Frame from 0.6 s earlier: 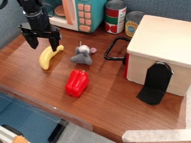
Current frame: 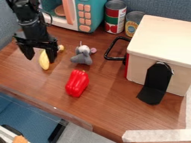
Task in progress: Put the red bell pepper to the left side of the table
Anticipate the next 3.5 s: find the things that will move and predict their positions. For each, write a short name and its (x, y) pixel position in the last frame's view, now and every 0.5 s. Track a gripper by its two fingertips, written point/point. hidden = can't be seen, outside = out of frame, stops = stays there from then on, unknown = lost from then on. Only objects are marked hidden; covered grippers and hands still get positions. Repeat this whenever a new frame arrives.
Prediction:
red bell pepper: (77, 83) (77, 83) (77, 83) (73, 79) (54, 60) (34, 40) (30, 36) (30, 37)
black robot gripper: (30, 60)/(52, 63) (41, 71)/(63, 76) (52, 82)/(73, 88) (57, 86)/(78, 94) (41, 67)/(60, 72) (25, 47)/(41, 50) (21, 43)/(37, 46) (19, 43)/(36, 45)

